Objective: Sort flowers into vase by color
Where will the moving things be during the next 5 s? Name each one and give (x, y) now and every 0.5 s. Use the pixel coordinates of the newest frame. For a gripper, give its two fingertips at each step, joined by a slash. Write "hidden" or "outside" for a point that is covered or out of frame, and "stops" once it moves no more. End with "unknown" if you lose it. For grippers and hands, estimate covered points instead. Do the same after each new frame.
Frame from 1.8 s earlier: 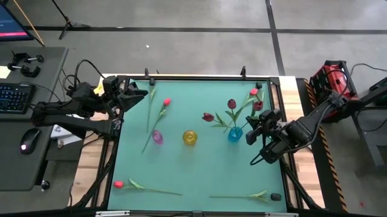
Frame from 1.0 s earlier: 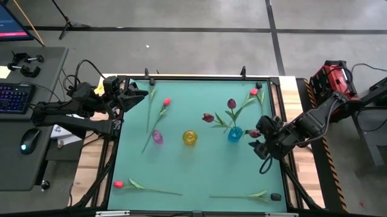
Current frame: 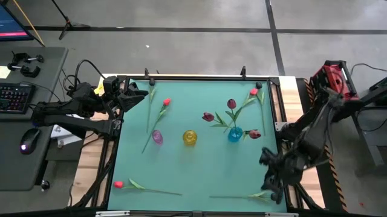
black tulip: (252, 197) (252, 197) (252, 197) (252, 196) (252, 194) (239, 179) (211, 146) (192, 124) (183, 124) (177, 129) (176, 130)
robot's left gripper: (148, 93)/(144, 97) (148, 93)/(144, 96) (148, 92)/(144, 96) (148, 92)/(144, 96) (148, 93)/(145, 96) (154, 96)/(150, 99) (159, 101)/(153, 103) (179, 113)/(175, 108) (185, 120)/(180, 114) (184, 129)/(179, 123) (182, 129)/(180, 128)
robot's right gripper: (262, 188)/(266, 177) outside/(254, 207) (253, 203)/(255, 192) (256, 202)/(257, 191) (260, 193)/(260, 192) (240, 179)/(240, 179) (209, 140)/(209, 140) (195, 111)/(195, 111) (187, 115)/(187, 115) (180, 119)/(180, 119) (179, 120)/(179, 120)

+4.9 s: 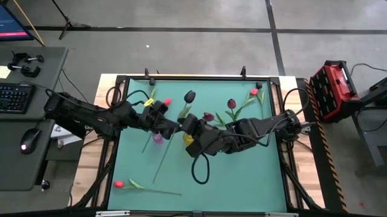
black tulip: (176, 130) (174, 130) (173, 116) (155, 84) (156, 98) (151, 104) (150, 108) (151, 110) (150, 111) (149, 111) (146, 115)
robot's left gripper: (182, 129)/(179, 126) (181, 130)/(181, 130) (179, 113)/(179, 113) (160, 89)/(160, 89) (160, 101)/(160, 101) (157, 107)/(157, 107) (154, 110)/(154, 110) (155, 112)/(155, 112) (153, 116)/(153, 116) (155, 117)/(155, 117) (155, 116)/(155, 121)
robot's right gripper: (179, 119)/(179, 119) (178, 121)/(177, 120) (185, 115)/(182, 108) (205, 108)/(210, 95) (238, 109)/(245, 96) (236, 114)/(243, 101) (232, 118)/(239, 106) stops

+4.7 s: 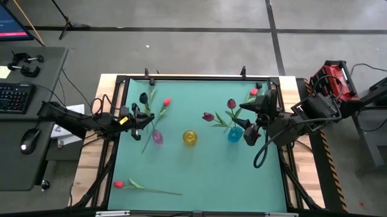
black tulip: (149, 112) (145, 118) (142, 123) (139, 122) (138, 120) (142, 114) (146, 109) stops
robot's left gripper: (155, 116)/(155, 117) (156, 117)/(155, 124) (156, 125)/(154, 133) (151, 117)/(148, 126) (141, 107)/(137, 116) (135, 77)/(139, 84) (149, 63)/(156, 66) (147, 66)/(155, 65) (147, 84)/(155, 85) (148, 90)/(155, 91) (146, 98)/(154, 98)
robot's right gripper: (233, 118)/(240, 106) (233, 119)/(240, 107) (233, 119)/(240, 107) (233, 119)/(240, 107) (233, 119)/(240, 107) (233, 115)/(240, 103) (233, 113)/(241, 101) (233, 112)/(241, 99) (228, 115)/(236, 104) (221, 117)/(230, 105) (222, 117)/(231, 105)

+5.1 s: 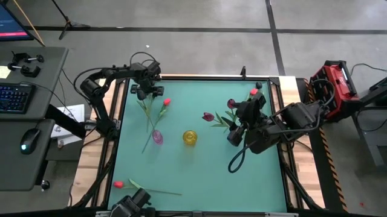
black tulip: (151, 101) (151, 101) (150, 94) (146, 63) (135, 57) (141, 85) (145, 105) (146, 110) (148, 111) stops
robot's left gripper: (146, 99)/(154, 99) (149, 90)/(157, 90) (151, 93)/(152, 93) (150, 59)/(150, 59) (126, 35)/(126, 35) (141, 89)/(141, 89) (148, 101)/(148, 101) (147, 105)/(147, 105) (148, 106)/(148, 106) (149, 109)/(149, 113) (142, 100)/(141, 109)
robot's right gripper: (222, 117)/(231, 105) (223, 117)/(231, 104) (223, 117)/(231, 104) (223, 113)/(232, 100) (223, 102)/(232, 91) (222, 98)/(232, 87) (222, 93)/(233, 83) (222, 92)/(233, 82) (221, 93)/(232, 84) stops

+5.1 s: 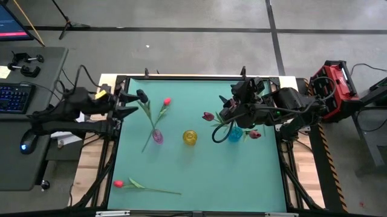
black tulip: (261, 105) (261, 105) (261, 105) (261, 105) (261, 105) (261, 105) (260, 100) (255, 79) (239, 65) (214, 68) (180, 95)
robot's left gripper: (141, 99)/(139, 108) (148, 88)/(148, 95) (153, 84)/(153, 93) (140, 76)/(140, 83) (138, 72)/(139, 80) (136, 69)/(138, 77) (133, 68)/(134, 76) (127, 65)/(128, 73) stops
robot's right gripper: (220, 96)/(231, 86) (230, 72)/(242, 67) (261, 56)/(273, 54) (262, 92)/(272, 93) (258, 100)/(267, 101) (259, 102)/(266, 102) (260, 102)/(260, 102) (259, 74)/(259, 74) (253, 48)/(253, 48) (208, 66)/(208, 66) (176, 102)/(176, 102)

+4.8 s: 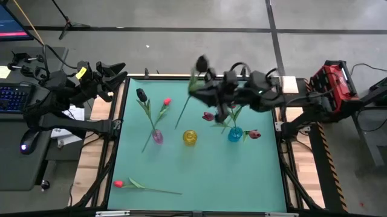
black tulip: (192, 86) (161, 107) (151, 110) (147, 113) stops
robot's left gripper: (126, 64)/(128, 72) (126, 64)/(128, 72) (126, 64)/(128, 72) (126, 64)/(128, 72) (126, 64)/(128, 72) (126, 64)/(128, 72) (126, 64)/(128, 72) (126, 64)/(128, 72) (126, 64)/(128, 72) (130, 71)/(132, 80) (132, 75)/(134, 83)
robot's right gripper: (189, 90)/(189, 90) (160, 111)/(160, 111) (150, 108)/(150, 108) (147, 112)/(147, 112) (146, 114)/(146, 114) (147, 113)/(147, 113) (146, 114)/(147, 113) (143, 121)/(149, 108) (154, 108)/(158, 92) (192, 78)/(199, 63) (252, 59)/(267, 55)

